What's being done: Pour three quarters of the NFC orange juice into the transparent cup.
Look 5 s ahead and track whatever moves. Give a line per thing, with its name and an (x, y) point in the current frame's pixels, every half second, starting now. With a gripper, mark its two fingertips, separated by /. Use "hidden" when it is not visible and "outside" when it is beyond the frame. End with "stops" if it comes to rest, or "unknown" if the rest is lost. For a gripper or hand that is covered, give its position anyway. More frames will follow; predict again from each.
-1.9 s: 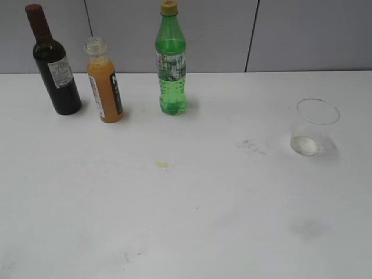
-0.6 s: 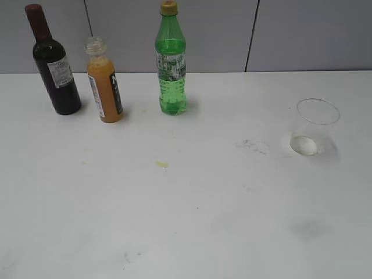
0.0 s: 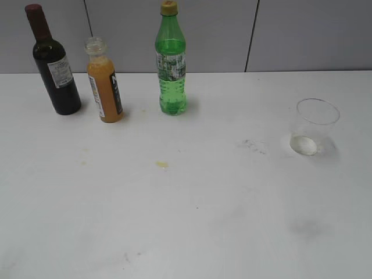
transparent cup: (311, 127) (311, 127) (311, 127) (311, 127) (311, 127) (309, 126) (308, 124) (286, 126) (235, 131) (184, 136) (160, 148)
robot's right gripper: outside (355, 77)/outside (320, 123)/(355, 120) (311, 147)/(344, 147) (302, 145)/(333, 144) (288, 136)/(316, 134) (284, 134)/(309, 131) (281, 123)/(303, 119) (237, 151)/(250, 133) (163, 169)/(175, 143) (140, 176)/(151, 151)

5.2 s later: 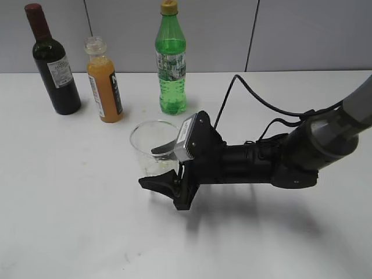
transparent cup: (158, 152) (161, 166) (171, 157) (173, 154) stops
robot's right gripper: (141, 181)/(151, 155) (152, 195)/(158, 169) (167, 180)/(176, 151) (193, 188)/(200, 158) (261, 101)/(281, 73) (356, 70)/outside outside outside outside outside outside

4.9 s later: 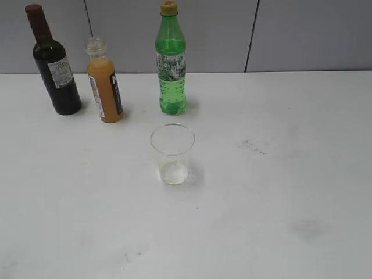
robot's left gripper: outside outside outside outside outside outside outside outside outside/(35, 62) (53, 83)/(84, 90) (85, 93)/(111, 101)

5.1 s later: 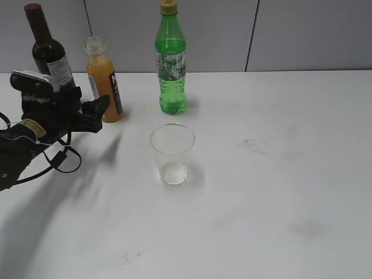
NFC orange juice bottle: (104, 82) (104, 82) (99, 80) (85, 77) (71, 73) (85, 91) (105, 107) (100, 113) (102, 116) (104, 119) (104, 122)
robot's left gripper: (89, 92)/(114, 100) (106, 96)/(130, 104) (111, 93)/(135, 100) (113, 95)/(131, 100) (81, 91)/(103, 99) (82, 108)/(106, 121) (97, 112)/(117, 132) (88, 113)/(104, 136) (89, 110)/(101, 135) (89, 109)/(99, 134) (90, 112)/(97, 138)

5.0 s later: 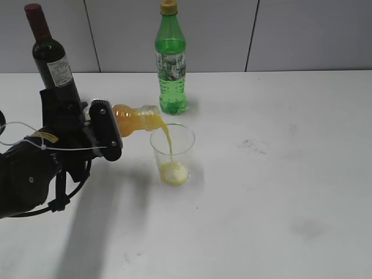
NFC orange juice bottle: (104, 122) (105, 124) (104, 122) (103, 120) (101, 118) (99, 111) (97, 104) (96, 101) (100, 98) (105, 93) (88, 66)
robot's left gripper: (90, 112)/(97, 138) (90, 115)/(96, 141) (89, 113)/(94, 139) (92, 109)/(95, 135) (90, 106)/(92, 132) (87, 98)/(90, 125) (86, 88)/(88, 115) (84, 85)/(87, 112) (86, 88)/(91, 115) (92, 89)/(108, 113) (86, 83)/(112, 96)

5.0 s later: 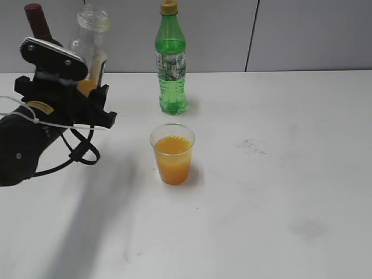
NFC orange juice bottle: (87, 63) (72, 61) (94, 81) (101, 92) stops
robot's left gripper: (85, 83)/(111, 95) (89, 79)/(112, 85) (108, 94)/(128, 100) (113, 103)/(132, 110) (109, 99)/(136, 108) (96, 45)/(128, 54) outside/(90, 6) outside outside outside outside

